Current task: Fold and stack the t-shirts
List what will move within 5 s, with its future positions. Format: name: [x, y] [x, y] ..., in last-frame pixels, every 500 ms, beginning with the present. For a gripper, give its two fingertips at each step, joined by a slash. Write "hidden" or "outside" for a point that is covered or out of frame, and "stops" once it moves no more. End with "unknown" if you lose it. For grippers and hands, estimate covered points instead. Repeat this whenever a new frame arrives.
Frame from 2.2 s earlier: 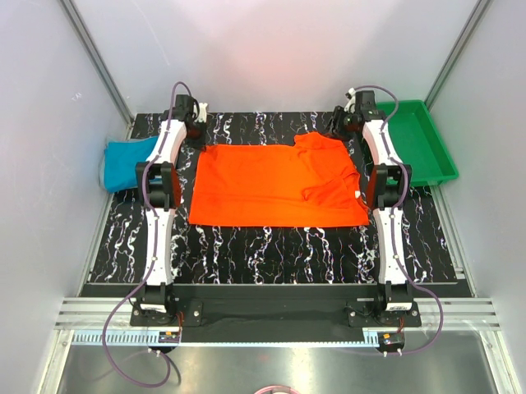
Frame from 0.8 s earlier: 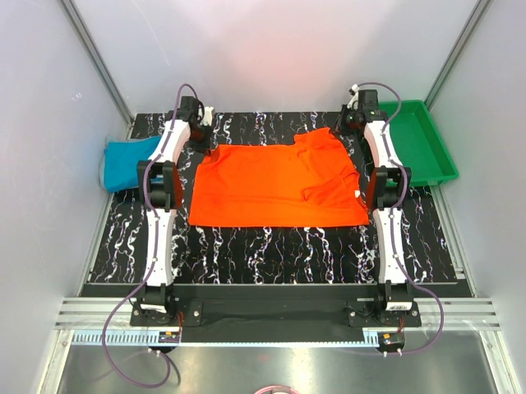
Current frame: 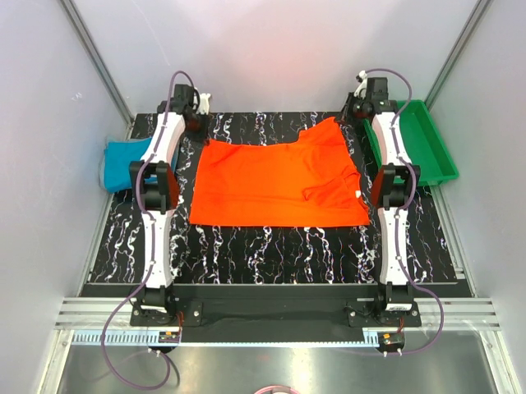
orange t-shirt: [282, 181] [282, 181] [282, 183] [281, 185] [281, 189] [281, 192] [281, 194] [280, 195] stops
robot's left gripper: [208, 143]/[208, 143] [207, 147]/[207, 147] [202, 147]/[202, 147] [203, 151]/[203, 151] [201, 157]/[201, 157] [201, 163]/[201, 163] [201, 167]/[201, 167] [200, 171]/[200, 171] [199, 179]/[199, 179] [183, 179]/[195, 180] [206, 156]/[216, 158]
robot's right gripper: [335, 121]/[335, 121] [340, 128]/[340, 128] [348, 134]/[348, 134] [348, 144]/[348, 144] [349, 155]/[349, 155] [349, 167]/[349, 167] [349, 172]/[349, 172] [348, 179]/[348, 179] [349, 181]/[349, 181] [348, 188]/[355, 191] [339, 170]/[345, 172]

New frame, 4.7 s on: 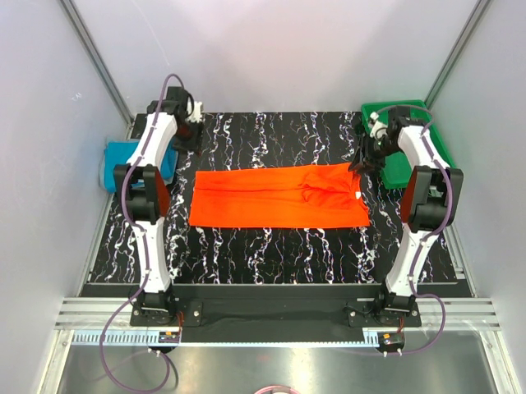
orange t-shirt: [280, 197] [277, 198] [273, 201] stops
robot's left gripper: [188, 154]/[200, 156] [218, 171]/[226, 172] [220, 174]/[228, 176] [223, 175]/[231, 176] [226, 176]/[233, 177] [237, 185]/[242, 185] [238, 185]/[244, 186] [240, 183]/[246, 183] [238, 188]/[244, 188] [235, 190]/[241, 191] [232, 188]/[239, 190]
robot's right gripper: [349, 171]/[355, 173] [324, 176]/[329, 178] [312, 172]/[317, 173] [321, 186]/[326, 187] [325, 190]/[330, 191] [310, 174]/[316, 175] [304, 186]/[310, 186] [310, 204]/[316, 204] [310, 177]/[316, 177] [333, 174]/[339, 175] [332, 182]/[338, 183]

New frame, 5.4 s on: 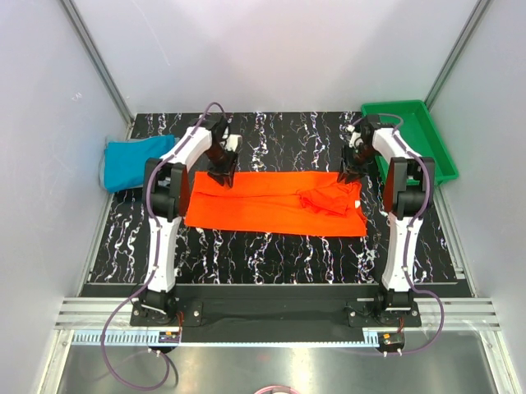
orange t-shirt: [276, 202] [284, 196] [288, 191] [288, 190] [288, 190] [288, 190] [288, 191] [284, 194] [281, 197] [277, 195] [272, 192]
robot's left gripper: [224, 185]/[231, 186] [219, 191]/[227, 193] [228, 196]/[237, 201] [231, 171]/[250, 182] [219, 179]/[238, 187] [202, 182]/[220, 187] [212, 189]/[214, 190] [213, 197]/[213, 197] [212, 199]/[212, 199] [210, 200]/[210, 200] [208, 208]/[208, 208]
robot's right gripper: [339, 182]/[345, 183] [334, 160]/[341, 161] [333, 144]/[341, 145] [336, 156]/[346, 161] [348, 188]/[355, 197] [356, 193]/[365, 202] [366, 192]/[369, 194] [352, 188]/[355, 190] [351, 185]/[356, 186] [351, 184]/[354, 185] [341, 168]/[341, 168]

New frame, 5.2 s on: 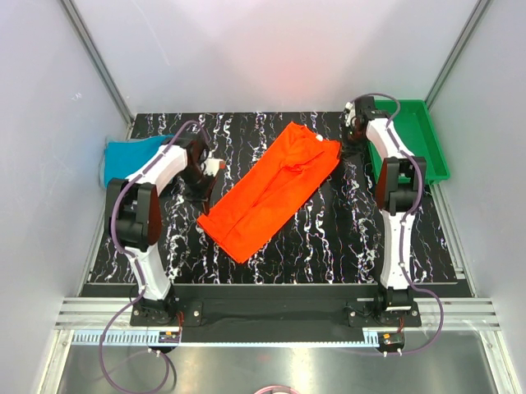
orange t-shirt: [270, 191] [269, 192] [270, 194] [270, 194] [270, 194] [270, 194] [270, 193] [274, 193] [280, 194] [285, 195] [284, 194]
robot's left gripper: [208, 214]/[208, 214] [219, 224]/[219, 224] [227, 230]/[227, 230] [216, 217]/[235, 227] [230, 192]/[245, 200] [235, 215]/[246, 220] [237, 223]/[249, 226] [246, 228]/[258, 232] [265, 236]/[276, 244] [258, 217]/[274, 230] [236, 224]/[249, 237]
robot's right gripper: [338, 158]/[338, 158] [322, 146]/[322, 146] [308, 148]/[308, 148] [324, 148]/[338, 147] [308, 137]/[320, 139] [296, 159]/[307, 163] [295, 159]/[306, 163] [290, 153]/[301, 156] [284, 153]/[295, 155] [293, 152]/[306, 152] [315, 178]/[327, 170]

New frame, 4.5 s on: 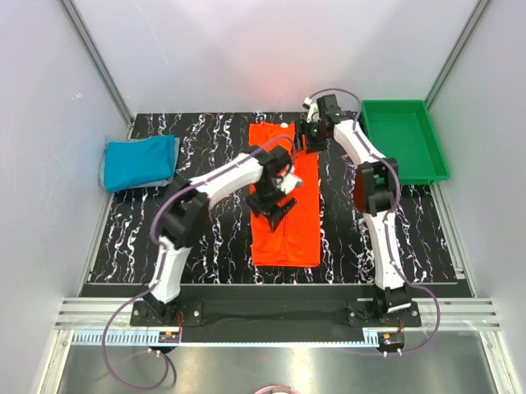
orange t-shirt: [285, 195] [284, 194] [284, 194] [284, 194] [284, 194] [284, 193] [284, 190] [283, 178] [283, 165] [283, 161] [282, 157]
robot's left gripper: [258, 217]/[274, 230] [235, 224]/[249, 237] [239, 234]/[253, 238] [243, 249]/[256, 251] [247, 253]/[259, 254] [253, 256]/[260, 257] [255, 252]/[255, 252] [256, 230]/[256, 230] [254, 189]/[254, 189] [256, 176]/[256, 176] [255, 164]/[255, 164]
robot's right gripper: [293, 152]/[306, 152] [315, 178]/[327, 171] [322, 223]/[332, 228] [318, 240]/[327, 246] [314, 253]/[323, 258] [315, 256]/[315, 257] [314, 249]/[314, 249] [309, 223]/[309, 223] [312, 189]/[312, 189] [312, 170]/[312, 170] [310, 164]/[310, 164]

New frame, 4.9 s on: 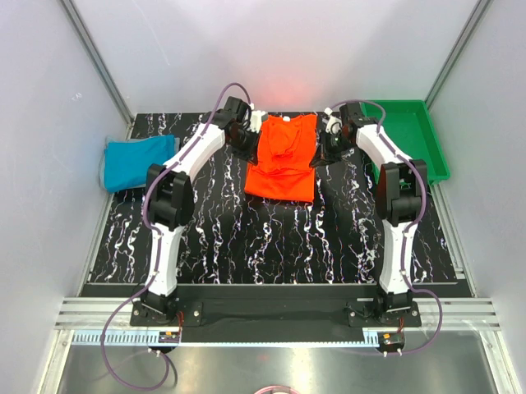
robot's left gripper: [256, 163]/[256, 163] [251, 162]/[251, 162] [240, 143]/[261, 150] [267, 159]/[271, 160] [269, 184]/[271, 185] [270, 184]/[273, 185] [270, 186]/[272, 187] [270, 188]/[273, 189] [268, 192]/[271, 193] [255, 171]/[276, 180] [254, 172]/[272, 177]
robot's right gripper: [311, 166]/[311, 166] [310, 156]/[310, 156] [307, 149]/[317, 150] [303, 141]/[312, 143] [295, 156]/[302, 158] [287, 168]/[295, 171] [285, 156]/[292, 158] [287, 134]/[297, 135] [290, 134]/[300, 135] [288, 162]/[296, 165] [288, 177]/[296, 181]

